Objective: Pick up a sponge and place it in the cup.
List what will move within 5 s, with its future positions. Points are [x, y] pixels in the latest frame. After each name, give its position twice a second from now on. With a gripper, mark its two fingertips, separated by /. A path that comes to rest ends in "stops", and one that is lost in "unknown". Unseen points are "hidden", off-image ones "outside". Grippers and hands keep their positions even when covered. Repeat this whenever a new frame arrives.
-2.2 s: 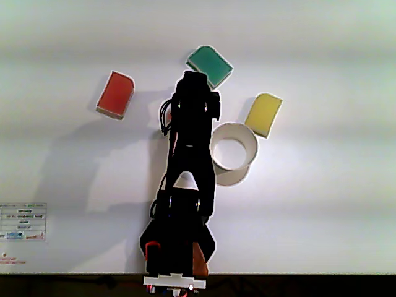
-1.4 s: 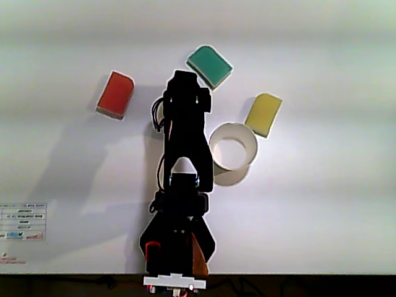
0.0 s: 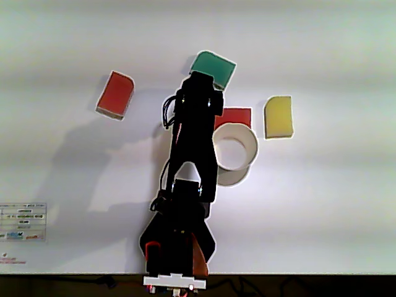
red sponge: [115, 95] [115, 95] [115, 95] [115, 95] [115, 91] [119, 79] hidden hidden [224, 145] [224, 150] hidden
white paper cup: [233, 147] [233, 147] [233, 147] [233, 147] [233, 147] [233, 147] [233, 147] [233, 147] [233, 147] [223, 150] hidden
black robot gripper: [197, 121]/[200, 92] [205, 116]/[210, 88] [177, 110]/[176, 83] [138, 106]/[130, 79] [131, 105]/[122, 76] [128, 91]/[122, 72] [145, 85]/[142, 72] [181, 110]/[181, 97] [220, 152]/[225, 140] [226, 150]/[232, 137] [225, 152]/[236, 122]

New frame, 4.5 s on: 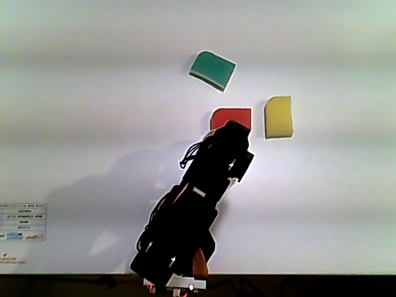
red sponge: [224, 150] hidden [222, 151] [203, 148] [196, 147] stops
white paper cup: [223, 150] hidden [220, 152] [202, 148] [195, 147] stops
black robot gripper: [226, 150]/[232, 137] [225, 152]/[236, 122] [205, 155]/[211, 132] [190, 152]/[192, 137] [184, 151]/[184, 139] stops

